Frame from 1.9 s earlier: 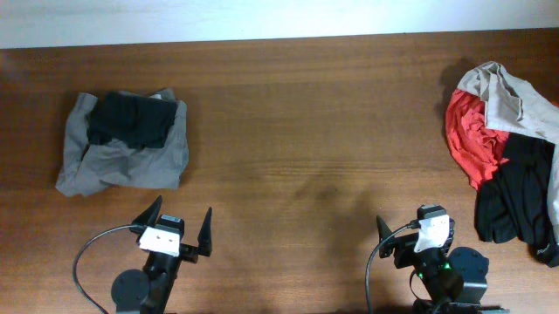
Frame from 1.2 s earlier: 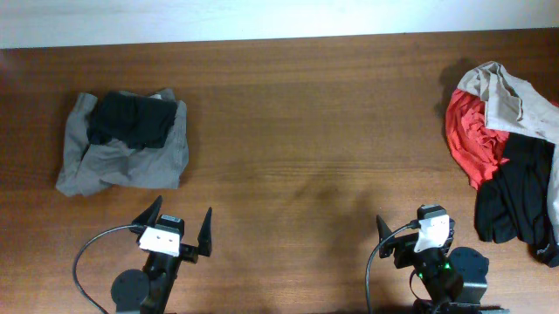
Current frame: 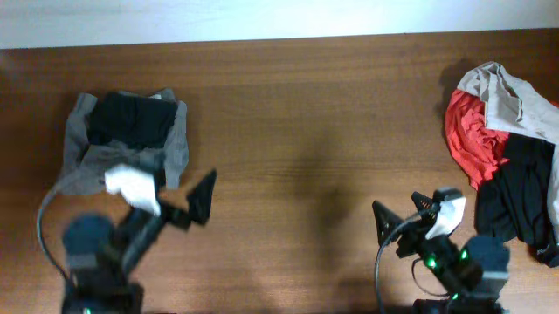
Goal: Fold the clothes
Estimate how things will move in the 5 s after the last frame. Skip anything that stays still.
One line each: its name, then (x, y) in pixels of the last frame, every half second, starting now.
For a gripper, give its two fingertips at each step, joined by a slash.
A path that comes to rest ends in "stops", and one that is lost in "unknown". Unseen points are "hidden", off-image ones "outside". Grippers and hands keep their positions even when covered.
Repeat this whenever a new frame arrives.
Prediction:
beige shorts: (526, 115) (526, 115) (526, 115) (526, 115) (526, 115) (526, 115) (529, 107) (531, 96) (462, 105) (424, 114) (387, 119)
robot's left gripper: (171, 149)/(218, 167) (193, 86)/(232, 103) (156, 114)/(203, 113) (146, 110)/(195, 107) (146, 114)/(196, 110) (146, 114)/(195, 110) (150, 114)/(198, 110) (150, 109)/(198, 105) stops
robot's right gripper: (376, 201)/(413, 194) (383, 148)/(419, 152) (500, 138)/(528, 177) outside outside outside outside outside (416, 53)/(418, 53) (394, 61)/(396, 61) (254, 111)/(282, 102)

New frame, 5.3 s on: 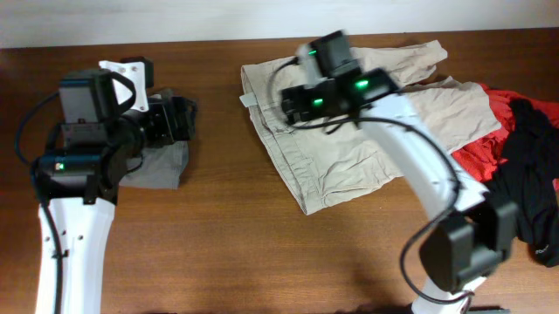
beige shorts: (356, 122) (356, 122) (357, 122) (358, 122) (352, 128) (338, 144) (324, 159) (322, 163) stops
robot's left gripper: (153, 109)/(200, 105) (195, 108)/(221, 109) (178, 85)/(219, 90) (174, 84)/(221, 90) (165, 84)/(216, 89) (132, 68)/(194, 73) (130, 69)/(192, 73) (126, 70)/(189, 73) (155, 80)/(208, 84) (209, 104)/(240, 108) (224, 127)/(249, 130)
robot's right gripper: (287, 107)/(322, 99) (332, 139)/(335, 138) (327, 190)/(328, 190) (256, 218)/(256, 218) (284, 197)/(313, 178) (311, 202)/(314, 201) (250, 224)/(250, 224) (261, 205)/(280, 191) (307, 131)/(335, 128) (389, 80)/(413, 90) (387, 95)/(415, 111)

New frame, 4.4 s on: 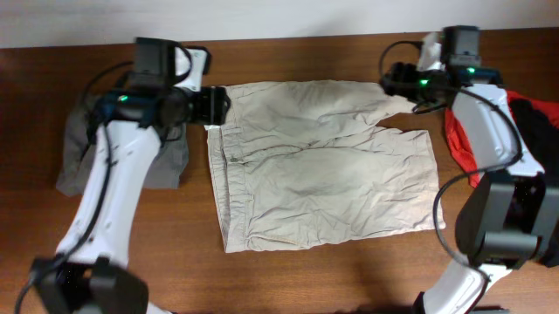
robot's left gripper: (199, 100)/(232, 103) (224, 123)/(248, 127) (225, 130)/(249, 134) (225, 130)/(249, 134) (225, 130)/(249, 134) (225, 130)/(249, 134) (225, 129)/(250, 133) (225, 131)/(249, 134) (225, 129)/(250, 132) (226, 122)/(250, 126) (226, 124)/(250, 127)
robot's right gripper: (379, 82)/(405, 90) (386, 96)/(414, 110) (396, 98)/(401, 101) (400, 75)/(400, 75) (408, 59)/(421, 66) (420, 79)/(453, 91) (421, 94)/(426, 97) (398, 92)/(398, 92) (390, 90)/(396, 92) (384, 92)/(384, 92) (367, 96)/(367, 96)

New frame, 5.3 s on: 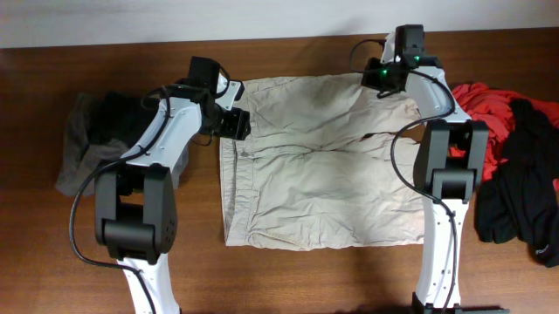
robot's left gripper: (225, 126)/(250, 130) (227, 111)/(252, 116) (232, 86)/(254, 91) (247, 101)/(265, 106) (235, 102)/(253, 106) (219, 95)/(240, 98) (201, 27)/(233, 32) (143, 23)/(189, 32) (82, 104)/(158, 115) (180, 157)/(216, 162) (202, 206)/(234, 205)
robot's right gripper: (364, 79)/(364, 79) (375, 70)/(378, 71) (406, 104)/(407, 104) (401, 110)/(401, 110) (414, 125)/(414, 125) (422, 127)/(425, 128) (424, 47)/(440, 52) (472, 16)/(511, 23) (500, 80)/outside (422, 143)/(469, 163) (396, 193)/(435, 216)

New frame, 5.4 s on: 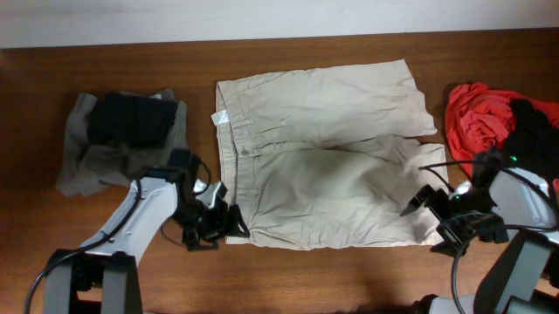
beige shorts: (330, 159) (330, 159) (330, 159) (331, 157) (332, 153) (333, 152) (333, 152) (332, 152) (328, 145) (317, 140) (317, 141)
robot's left gripper: (219, 246)/(248, 234) (221, 254)/(247, 236) (225, 244)/(241, 230) (237, 230)/(237, 230) (237, 200)/(237, 200) (235, 201)/(235, 201) (234, 202)/(234, 202) (233, 204)/(233, 204) (229, 194)/(229, 194) (207, 165)/(207, 165) (191, 158)/(192, 158)
robot's right gripper: (402, 215)/(430, 249) (406, 212)/(433, 246) (405, 211)/(432, 244) (406, 210)/(433, 241) (404, 205)/(431, 233) (434, 220)/(455, 257) (431, 223)/(444, 253) (433, 239)/(433, 240) (447, 228)/(447, 228) (458, 189)/(458, 189) (471, 165)/(472, 165)

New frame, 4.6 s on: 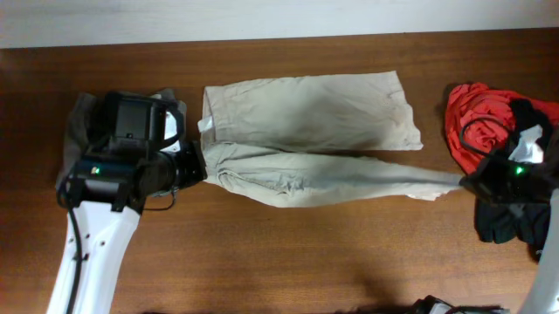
beige shorts: (314, 140) (317, 141) (314, 164) (314, 164) (314, 164) (314, 164) (314, 164) (314, 164) (315, 158) (316, 152) (315, 145)
robot's left gripper: (203, 166)/(203, 166) (187, 149)/(187, 149) (200, 137)/(201, 137) (232, 196)/(251, 196) (256, 261)/(278, 263) (240, 270)/(274, 262) (245, 276)/(275, 262) (256, 269)/(268, 263) (254, 253)/(254, 253) (248, 221)/(248, 221) (225, 201)/(225, 201)
robot's right gripper: (462, 182)/(462, 182) (471, 160)/(471, 160) (431, 141)/(431, 141) (427, 143)/(427, 143) (427, 145)/(427, 145) (427, 146)/(427, 146) (427, 146)/(427, 146) (427, 146)/(427, 146) (427, 146)/(427, 146) (427, 147)/(427, 147) (445, 133)/(445, 133)

